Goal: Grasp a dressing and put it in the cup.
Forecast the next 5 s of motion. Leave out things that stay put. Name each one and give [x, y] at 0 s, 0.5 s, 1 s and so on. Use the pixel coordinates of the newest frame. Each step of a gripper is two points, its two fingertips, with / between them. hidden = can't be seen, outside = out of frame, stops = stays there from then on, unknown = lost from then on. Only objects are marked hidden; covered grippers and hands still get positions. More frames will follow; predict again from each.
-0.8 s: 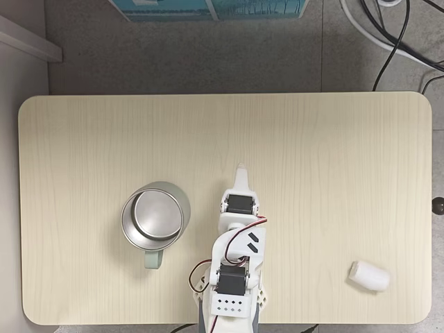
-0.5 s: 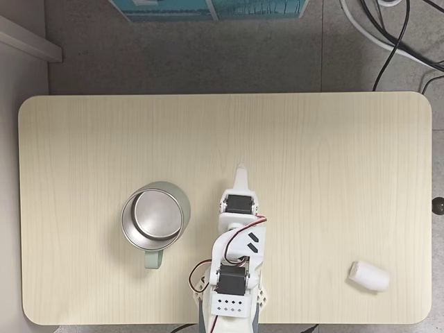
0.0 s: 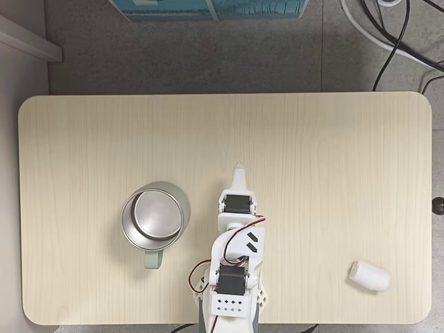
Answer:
white robot gripper: [239, 162]/[239, 167] [239, 163]/[239, 167] [272, 189]/[271, 194] [305, 214]/[303, 220] [330, 232]/[331, 256] [354, 250]/[359, 291] [362, 259]/[363, 290] [370, 268]/[366, 289] [376, 261]/[371, 280] [381, 258]/[375, 276] [337, 248]/[336, 264]

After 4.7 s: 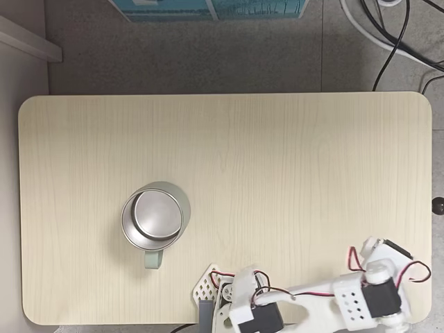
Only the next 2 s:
white gauze roll: hidden hidden hidden [173, 206] [155, 207]
white robot gripper: [384, 260]/[377, 277] [306, 239]/[308, 254] [229, 218]/[239, 231] [164, 201]/[180, 213] [147, 202]/[164, 213]

